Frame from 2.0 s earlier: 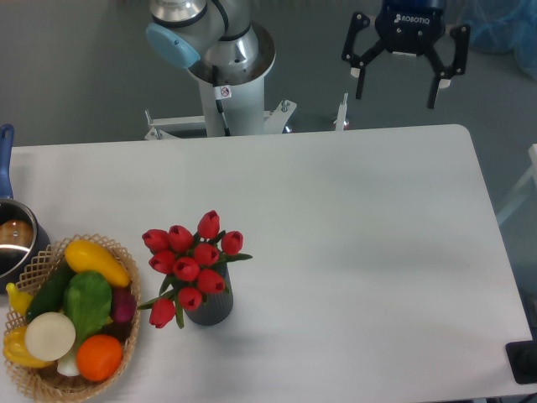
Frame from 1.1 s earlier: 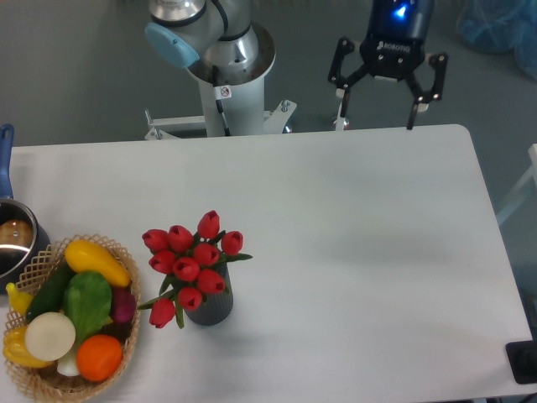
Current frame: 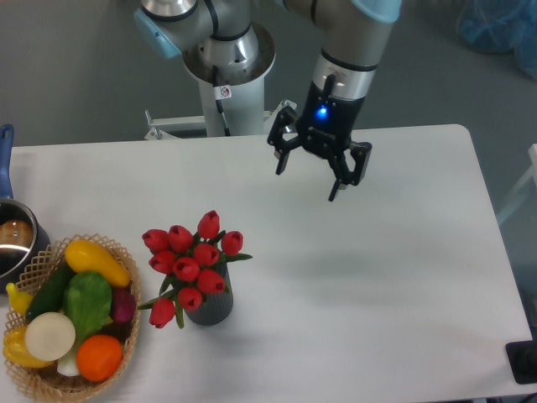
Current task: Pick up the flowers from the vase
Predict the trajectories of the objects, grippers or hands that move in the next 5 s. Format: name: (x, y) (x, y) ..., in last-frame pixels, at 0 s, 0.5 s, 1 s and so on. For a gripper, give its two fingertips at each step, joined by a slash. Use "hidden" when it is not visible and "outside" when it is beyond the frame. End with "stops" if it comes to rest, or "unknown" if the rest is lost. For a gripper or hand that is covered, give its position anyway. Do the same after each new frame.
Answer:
gripper: (332, 196)/(284, 173) (302, 200)/(257, 174) (273, 221)/(233, 190) (254, 229)/(215, 196) (267, 239)/(226, 206) (262, 261)/(222, 227) (250, 267)/(211, 232) (228, 272)/(191, 234) (223, 276)/(188, 237) (221, 274)/(187, 235) (224, 266)/(190, 226)

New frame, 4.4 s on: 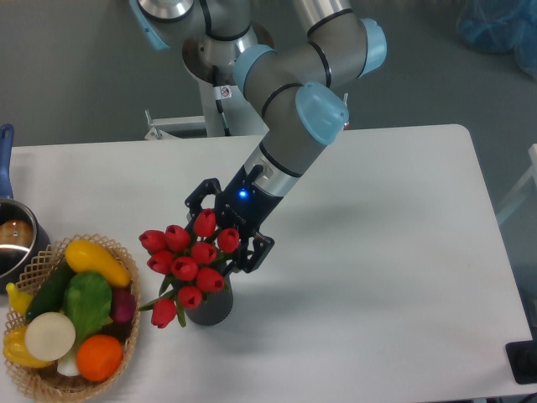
red tulip bouquet: (191, 267) (192, 267) (192, 268) (191, 269) (192, 267) (188, 265) (180, 265) (183, 266) (185, 265) (184, 267) (180, 270)
gripper: (222, 275)/(188, 236) (228, 266)/(195, 227) (215, 266)/(183, 224) (215, 271)/(183, 229) (214, 271)/(182, 228) (211, 270)/(181, 229) (200, 265)/(181, 239) (201, 265)/(183, 241) (203, 264)/(187, 243) (203, 263)/(187, 241) (201, 257)/(184, 236)

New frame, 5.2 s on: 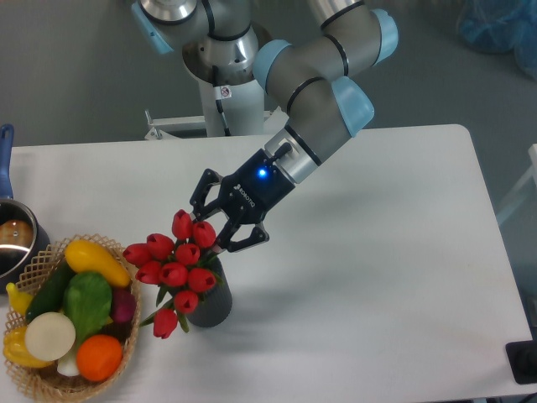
red tulip bouquet: (179, 271) (183, 268) (202, 258) (206, 256) (204, 255) (204, 254) (204, 254) (204, 254) (203, 254) (199, 254) (193, 253)
dark grey ribbed vase: (201, 285) (204, 286) (219, 286) stops
gripper: (199, 257)/(182, 235) (207, 259)/(186, 234) (232, 264)/(195, 221) (240, 263)/(203, 221) (247, 263)/(210, 222) (250, 260)/(214, 220) (239, 261)/(207, 221) (234, 262)/(203, 223) (228, 268)/(199, 228) (222, 271)/(194, 230) (209, 266)/(191, 240)

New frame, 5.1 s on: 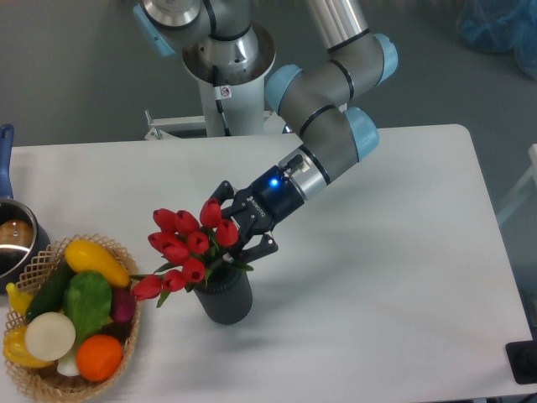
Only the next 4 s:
red tulip bouquet: (191, 253) (197, 255) (200, 247) (202, 232) (201, 213) (198, 188) (194, 164) (214, 144) (260, 126)
gripper: (208, 264)/(193, 243) (209, 258)/(202, 249) (214, 254)/(208, 246) (211, 237)/(203, 227) (210, 222)/(202, 212) (203, 197)/(195, 187) (198, 173)/(189, 162) (208, 153)/(198, 142) (290, 134)/(278, 124)

